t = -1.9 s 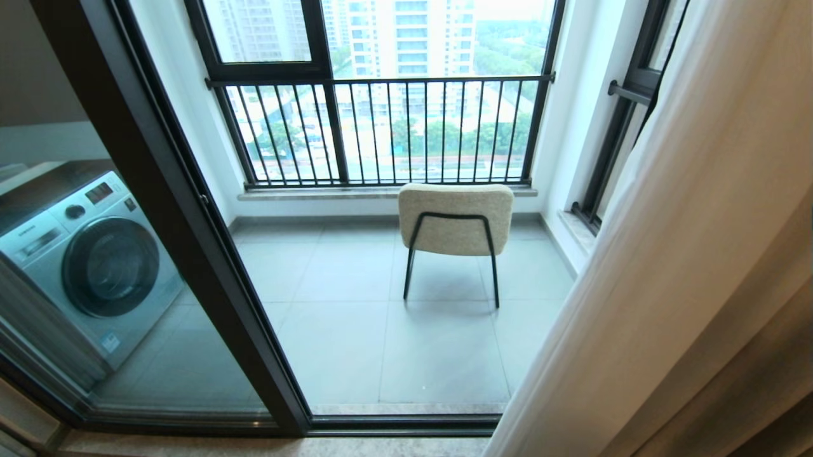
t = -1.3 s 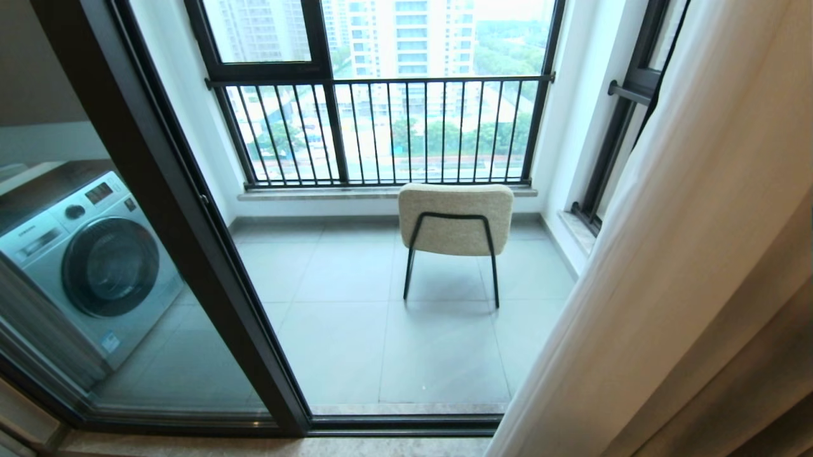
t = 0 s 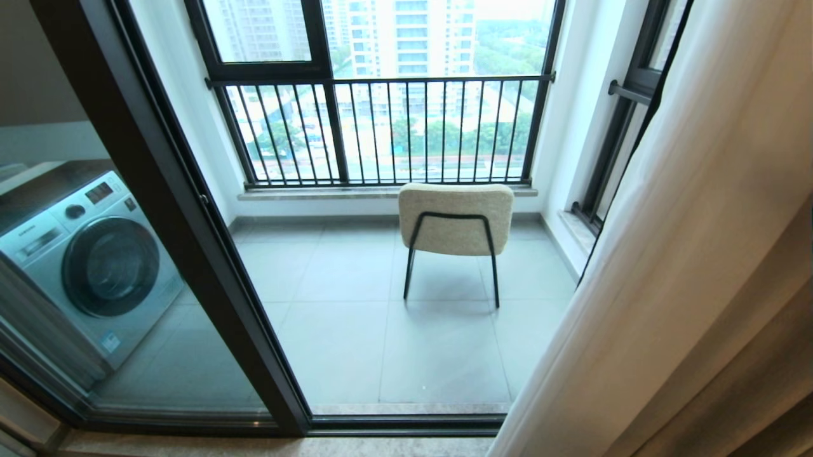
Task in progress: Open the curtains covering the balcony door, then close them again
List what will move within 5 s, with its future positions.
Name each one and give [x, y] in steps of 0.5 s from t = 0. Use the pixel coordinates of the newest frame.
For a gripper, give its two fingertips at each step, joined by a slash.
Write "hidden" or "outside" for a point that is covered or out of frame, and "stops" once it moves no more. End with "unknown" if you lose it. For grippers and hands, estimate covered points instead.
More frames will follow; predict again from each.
white sheer curtain: [669, 228] [669, 228] [669, 228] [669, 228] [670, 229] [676, 230] [677, 230] [678, 229] [669, 226] [660, 225] [651, 223]
robot's right gripper: outside [808, 101]/outside [771, 100]/outside [686, 107]/[755, 91] [667, 96]/[752, 78] [691, 79]/[792, 63] [695, 79]/[797, 64] [722, 70]/outside [703, 60]/[803, 48] [680, 61]/[772, 52] [665, 62]/[752, 53]

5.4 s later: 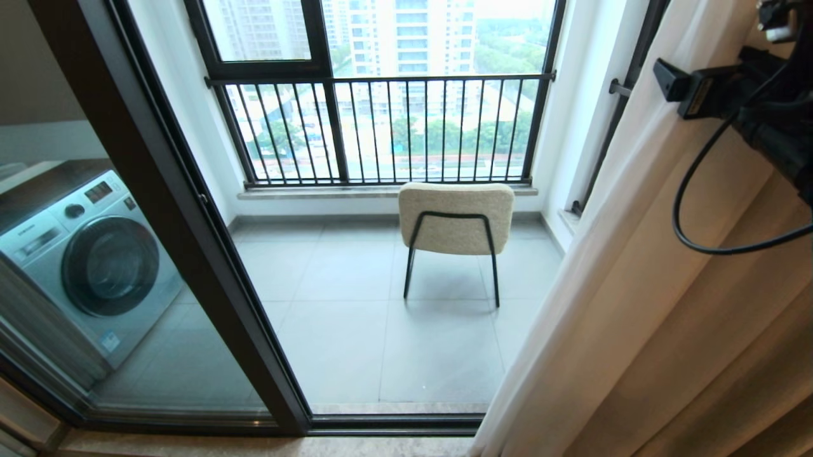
white sheer curtain: [644, 222] [646, 223] [653, 225] [657, 228] [662, 229] [667, 232] [671, 234] [676, 236] [675, 237] [677, 240] [680, 242]
robot's right gripper: [655, 67]/[739, 58] [678, 61]/[715, 58] [704, 50]/[707, 49] [719, 23]/[722, 23] [729, 11]/[733, 11] outside [751, 1]/[754, 1] [748, 4]/[752, 4] [740, 16]/[743, 16] [724, 20]/[727, 20] [719, 20]/[722, 20]

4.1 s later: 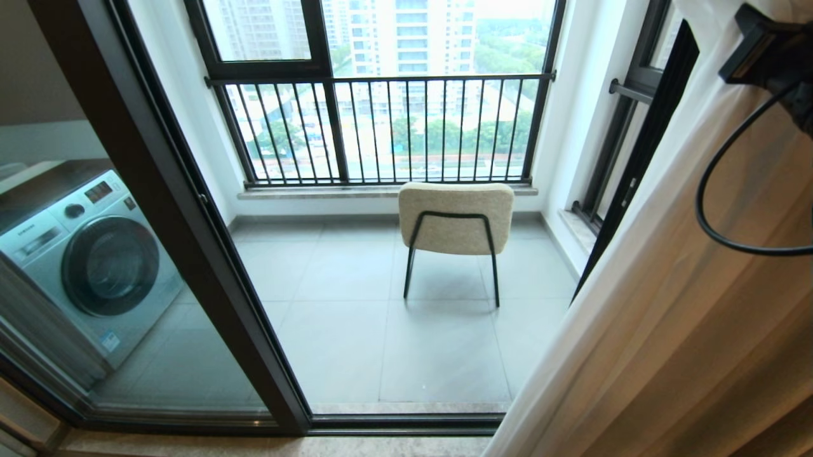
robot's right gripper: [738, 17]/[741, 18] [722, 20]/[725, 20] [718, 20]/[721, 20] [703, 18]/[706, 18] [702, 16]/[705, 16] [698, 16]/[701, 16] [695, 16]/[698, 16] [677, 19]/[680, 19] [664, 22]/[667, 22] stops

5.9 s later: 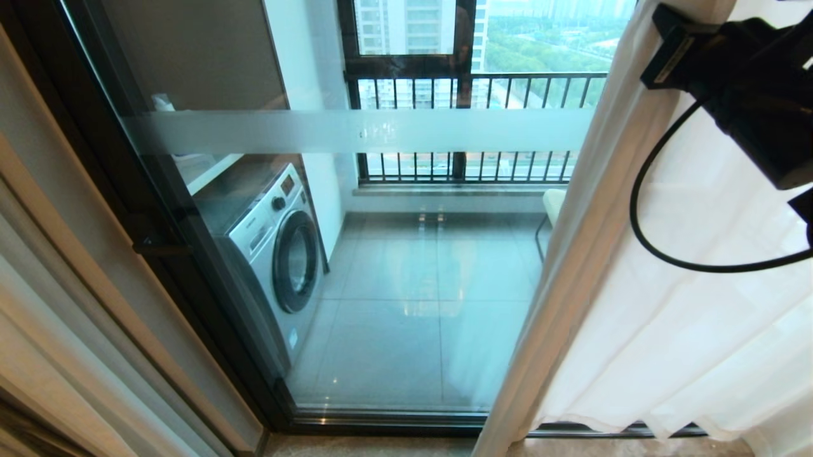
white sheer curtain: [680, 232] [664, 229] [642, 224] [622, 221] [612, 220] [617, 220] [626, 220] [635, 221] [644, 222] [655, 227] [674, 233]
robot's right gripper: [654, 17]/[657, 17] [591, 1]/[594, 1] [499, 8]/[502, 7] [443, 24]/[446, 24] [430, 35]/[432, 35] [437, 19]/[440, 18] outside outside outside [498, 87]/[567, 61] [573, 178]/[655, 139]

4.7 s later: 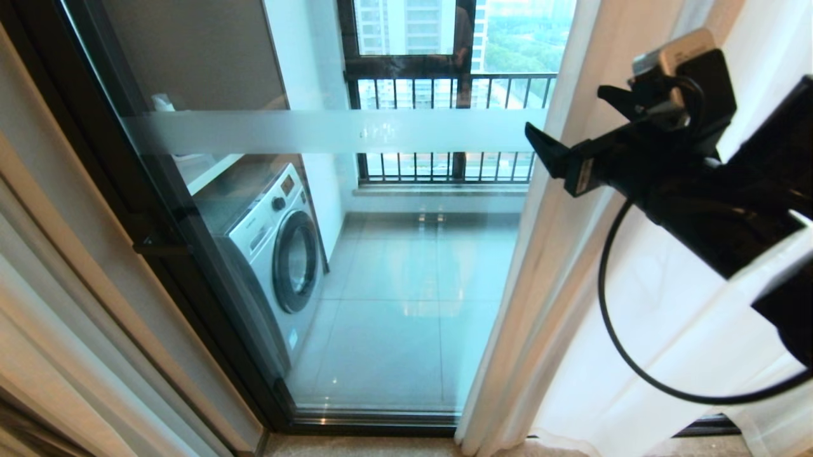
white sheer curtain: [661, 230] [685, 235] [691, 237] [680, 236] [671, 235] [672, 235] [672, 235] stops
robot's right gripper: [529, 128]/[604, 96] [612, 231]/[697, 183] [699, 374]/[733, 335] [780, 399]/[782, 398] [810, 439]/[812, 439] outside outside outside outside stops

